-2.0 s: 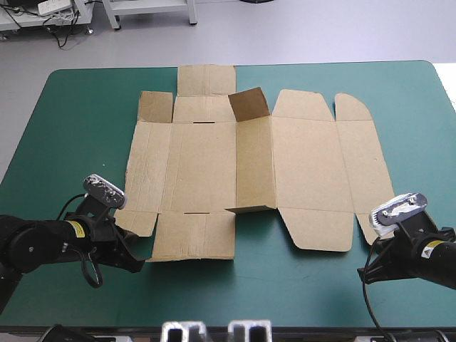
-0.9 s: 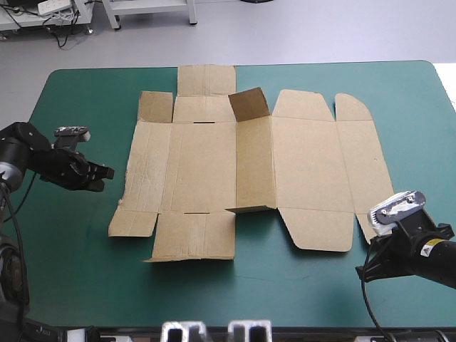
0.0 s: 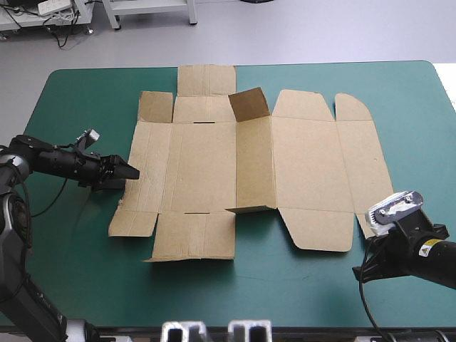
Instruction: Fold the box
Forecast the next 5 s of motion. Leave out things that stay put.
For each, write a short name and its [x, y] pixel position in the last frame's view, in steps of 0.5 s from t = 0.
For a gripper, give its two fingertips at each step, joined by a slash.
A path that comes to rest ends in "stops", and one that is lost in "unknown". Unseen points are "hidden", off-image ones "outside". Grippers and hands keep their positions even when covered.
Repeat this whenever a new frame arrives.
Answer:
brown cardboard box: [250, 167] [253, 166] [262, 165] [262, 171] [261, 176] [261, 182] [252, 192] [243, 202] [236, 210] [234, 210] [231, 210]
left gripper: [139, 175]/[131, 185] [170, 176]/[152, 187] [169, 181]/[165, 184] [169, 166]/[166, 167] [170, 151]/[166, 151] [170, 137]/[167, 134] [178, 137]/[176, 132] [186, 136]/[184, 131] [192, 137]/[191, 131] [193, 142]/[192, 135] [193, 146]/[192, 139]
right gripper: [370, 243]/[373, 240] [370, 243]/[372, 240] [366, 242]/[369, 240] [368, 219]/[370, 215] [369, 195]/[371, 190] [370, 171]/[373, 165] [363, 136]/[365, 131] [355, 101]/[358, 96] [345, 80]/[348, 76] [329, 108]/[331, 105] [313, 136]/[314, 133]

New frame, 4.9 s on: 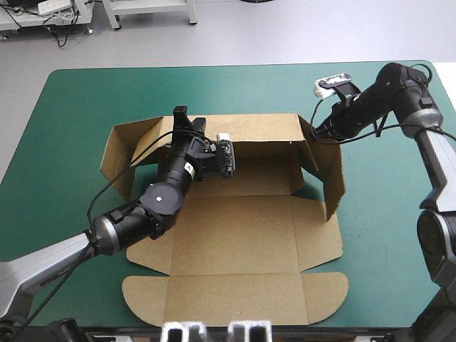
brown cardboard box: [232, 210] [229, 210] [229, 210] [229, 210] [230, 211] [230, 212] [237, 210] [238, 214] [235, 219] [264, 196] [247, 223]
left gripper: [193, 146]/[192, 139] [193, 146]/[192, 139] [193, 146]/[192, 139] [194, 147]/[193, 140] [195, 149]/[194, 142] [200, 149]/[199, 142] [209, 146]/[208, 139] [209, 146]/[208, 139] [215, 161]/[211, 142] [216, 147]/[196, 139] [163, 141]/[143, 127]
right gripper: [313, 133]/[315, 130] [305, 160]/[306, 156] [303, 167]/[306, 162] [306, 173]/[312, 164] [295, 189]/[313, 168] [287, 183]/[312, 161] [286, 171]/[312, 155] [291, 164]/[309, 153] [295, 160]/[304, 152] [313, 131]/[318, 127] [304, 154]/[309, 151]

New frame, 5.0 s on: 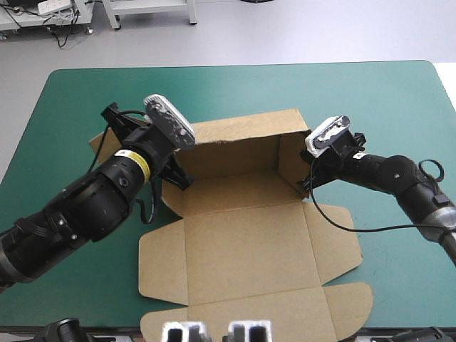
brown cardboard box: [245, 222] [262, 229] [266, 227] [271, 220] [265, 208] [267, 206] [273, 195] [269, 167] [264, 139] [270, 138] [277, 144]
left gripper: [169, 143]/[149, 128] [107, 125]/[89, 116] [100, 125]/[83, 118] [103, 126]/[87, 119] [95, 133]/[85, 131] [96, 135]/[87, 134] [100, 141]/[94, 139] [111, 138]/[108, 138] [122, 134]/[122, 137] [145, 130]/[146, 134] [172, 127]/[173, 130]
right gripper: [301, 154]/[306, 150] [329, 159]/[334, 156] [314, 137]/[320, 134] [299, 120]/[309, 118] [295, 126]/[306, 123] [290, 138]/[298, 135] [297, 121]/[302, 118] [318, 98]/[323, 95] [340, 75]/[345, 72] [338, 73]/[343, 70] [329, 77]/[334, 74]

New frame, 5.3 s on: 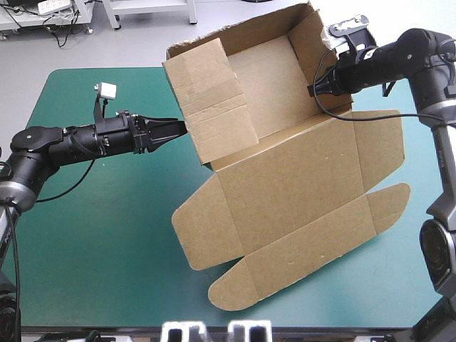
brown cardboard box: [282, 148] [268, 147] [272, 142] [249, 140] [235, 140] [223, 159] [231, 176] [244, 193] [249, 188] [252, 188] [251, 194]
left gripper: [190, 125]/[190, 128] [184, 128]/[180, 119] [207, 115]/[187, 109] [180, 110]/[156, 110] [164, 102]/[146, 105] [151, 111]/[139, 114] [151, 126]/[143, 129] [155, 142]/[149, 144] [175, 134]/[170, 135] [189, 130]/[184, 131] [191, 135]/[186, 136]
right gripper: [324, 80]/[329, 77] [308, 80]/[313, 78] [312, 78]/[317, 75] [285, 79]/[290, 76] [277, 79]/[282, 76] [259, 96]/[264, 93] [260, 110]/[265, 107] [268, 123]/[273, 121] [283, 125]/[288, 123] [293, 129]/[298, 127] [291, 135]/[296, 134]

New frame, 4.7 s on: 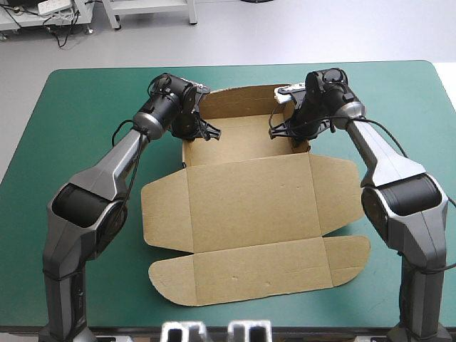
brown cardboard box: [251, 192] [251, 195] [252, 192] [251, 192] [250, 192] [263, 185] [325, 154] [388, 146] [408, 150] [408, 154] [408, 155]
left gripper: [190, 133]/[185, 134] [192, 137]/[186, 137] [200, 132]/[178, 131] [174, 159]/[156, 156] [148, 186]/[133, 182] [126, 206]/[115, 201] [119, 202]/[108, 197] [111, 199]/[102, 193] stops
right gripper: [291, 133]/[296, 131] [290, 136]/[296, 135] [284, 127]/[306, 125] [286, 130]/[303, 128] [289, 134]/[299, 132] [302, 128]/[307, 127] [346, 95]/[351, 94] [444, 90]/[444, 90] outside outside outside

